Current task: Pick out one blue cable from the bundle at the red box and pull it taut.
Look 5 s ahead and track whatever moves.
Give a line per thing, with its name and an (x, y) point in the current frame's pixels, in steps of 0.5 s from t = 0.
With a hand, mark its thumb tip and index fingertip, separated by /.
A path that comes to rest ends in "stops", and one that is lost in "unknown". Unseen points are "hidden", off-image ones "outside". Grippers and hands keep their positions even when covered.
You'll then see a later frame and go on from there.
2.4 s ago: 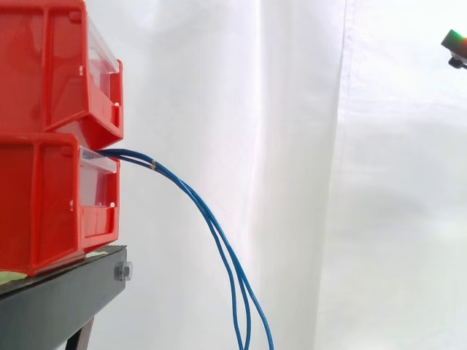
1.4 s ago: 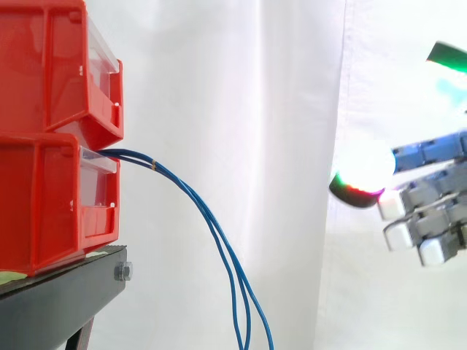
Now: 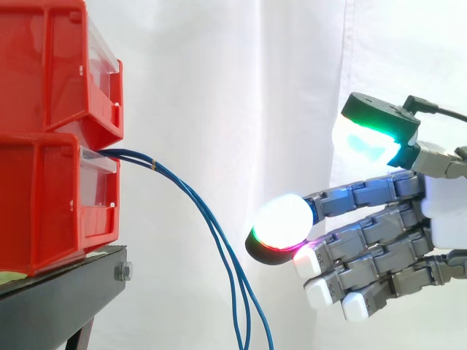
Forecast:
five-fingered robot hand: (354, 144)/(275, 226) (327, 164)/(250, 241) (301, 185)/(224, 257) (302, 177)/(222, 236) (271, 207)/(185, 267) (242, 195)/(151, 258) (237, 184)/(145, 252) (243, 183)/(151, 247) (241, 179)/(156, 237) (237, 175)/(160, 224) (233, 171)/(163, 213)

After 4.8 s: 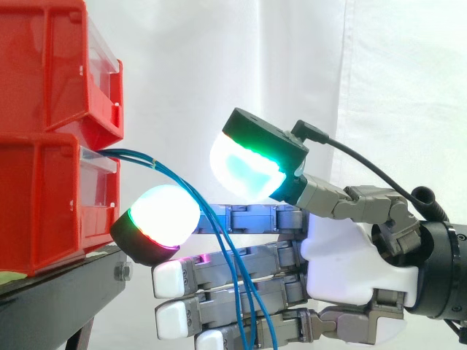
blue cable bundle: (213, 217) (222, 212) (228, 209) (229, 208) (225, 207) (228, 209) (228, 205) (225, 209) (260, 174) (264, 164) (270, 164)
five-fingered robot hand: (235, 172)/(162, 217) (230, 169)/(165, 207) (225, 167)/(166, 201) (220, 167)/(165, 198) (221, 173)/(167, 198) (234, 158)/(171, 203) (224, 171)/(176, 198) (222, 178)/(177, 206) (250, 137)/(207, 168) (261, 132)/(220, 158) (270, 138)/(219, 157)

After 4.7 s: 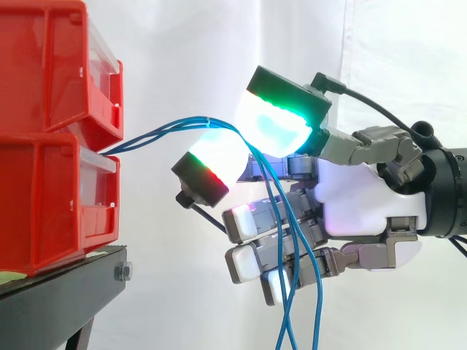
blue cable bundle: (263, 162) (275, 165) (277, 170) (268, 160) (278, 161) (284, 158) (283, 159) (280, 164) (280, 168) (285, 168) (285, 167)
five-fingered robot hand: (261, 131)/(220, 155) (276, 142)/(218, 159) (258, 133)/(219, 164) (267, 133)/(225, 154) (278, 133)/(222, 154) (265, 116)/(221, 154) (256, 117)/(222, 154) (264, 127)/(227, 158) (270, 134)/(230, 162) (265, 129)/(228, 164) (266, 129)/(226, 161)

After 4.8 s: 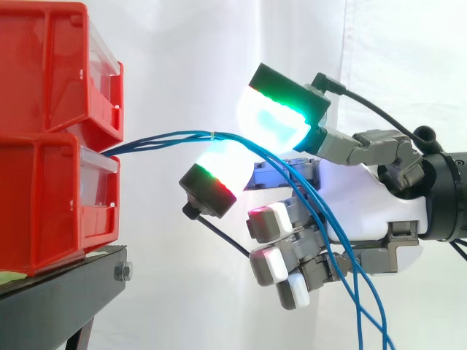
blue cable bundle: (287, 168) (280, 165) (280, 165) (281, 164) (280, 164) (277, 165) (275, 167) (282, 168) (282, 170) (276, 171) (283, 170)
five-fingered robot hand: (263, 126)/(227, 165) (270, 134)/(225, 155) (278, 137)/(219, 157) (269, 122)/(211, 158) (257, 109)/(207, 156) (264, 125)/(211, 158) (270, 136)/(216, 160) (266, 124)/(215, 162) (256, 127)/(218, 165) (255, 132)/(221, 165) (261, 130)/(222, 166)

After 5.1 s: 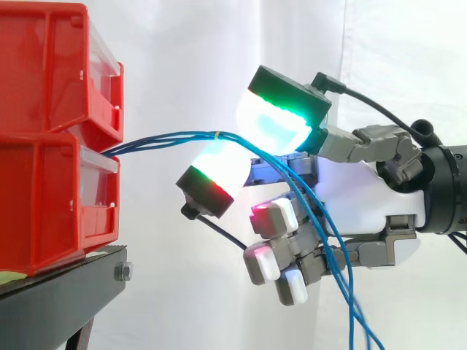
blue cable bundle: (285, 169) (280, 166) (274, 161) (274, 159) (289, 155) (280, 155) (278, 157) (283, 156) (287, 153) (287, 152) (291, 152)
five-fingered robot hand: (262, 129)/(223, 166) (257, 124)/(220, 161) (259, 122)/(224, 155) (267, 123)/(228, 153) (258, 109)/(225, 148) (260, 115)/(225, 150) (271, 129)/(229, 151) (272, 127)/(229, 149) (261, 114)/(224, 145) (259, 110)/(222, 144) (263, 104)/(222, 144)

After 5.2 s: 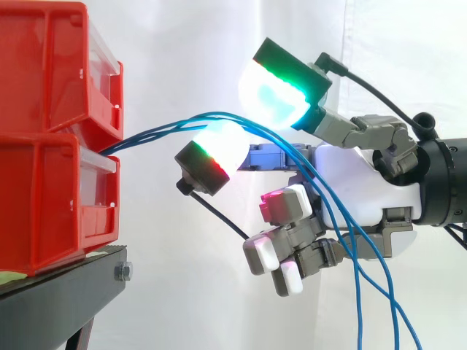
blue cable bundle: (293, 152) (293, 153) (282, 162) (277, 156) (282, 157) (292, 155) (289, 155) (283, 159) (286, 157) (298, 149) (294, 143)
five-fingered robot hand: (263, 101)/(222, 144) (247, 106)/(221, 145) (249, 120)/(223, 155) (257, 116)/(226, 149) (265, 118)/(226, 150) (271, 105)/(222, 148) (250, 101)/(216, 148) (249, 116)/(216, 152) (258, 116)/(222, 151) (260, 102)/(226, 142) (264, 98)/(224, 135)

